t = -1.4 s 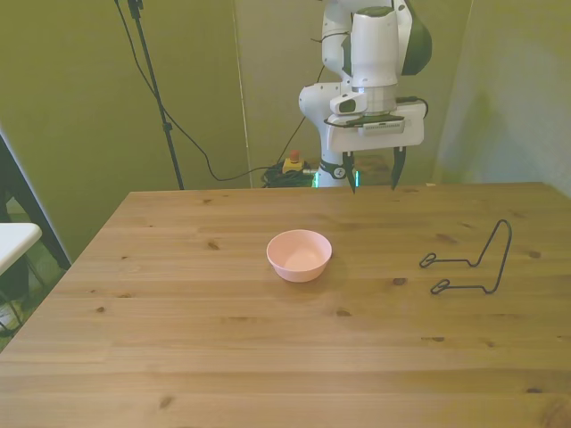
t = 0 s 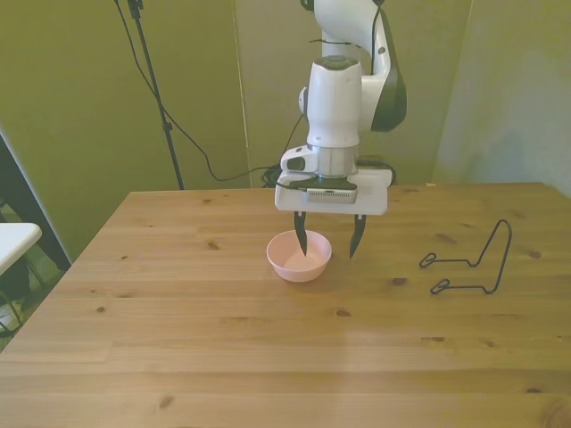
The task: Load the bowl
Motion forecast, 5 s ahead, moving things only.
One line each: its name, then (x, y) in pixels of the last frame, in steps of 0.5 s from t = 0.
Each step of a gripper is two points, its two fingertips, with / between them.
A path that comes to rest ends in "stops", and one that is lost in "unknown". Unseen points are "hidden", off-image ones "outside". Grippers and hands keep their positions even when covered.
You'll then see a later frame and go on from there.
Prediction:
pink bowl: (299, 255) (299, 255) (298, 255) (297, 255) (302, 256) (370, 210) (434, 216) (452, 230) (468, 242) (469, 246) (471, 250)
gripper: (307, 252)/(348, 255) (301, 259)/(340, 263) (304, 260)/(332, 263) (317, 261)/(329, 262) (333, 257)/(333, 257) (396, 207)/(396, 207) (457, 197)/(457, 197) (486, 216)/(486, 216) (490, 218)/(490, 218) (493, 221)/(493, 221) (491, 226)/(491, 226)

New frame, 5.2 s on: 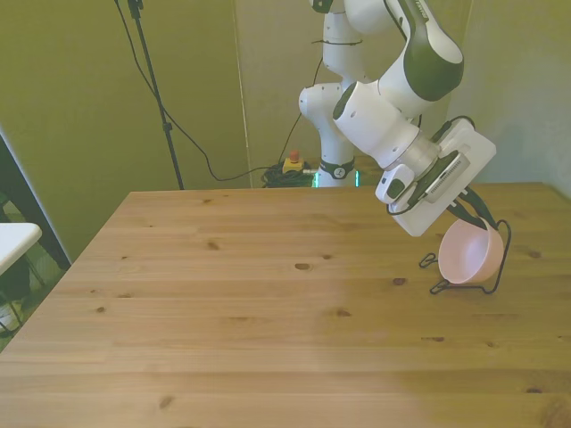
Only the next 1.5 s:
gripper: (490, 227)/(490, 227) (489, 231)/(489, 231) (485, 228)/(495, 218) (417, 206)/(446, 188)

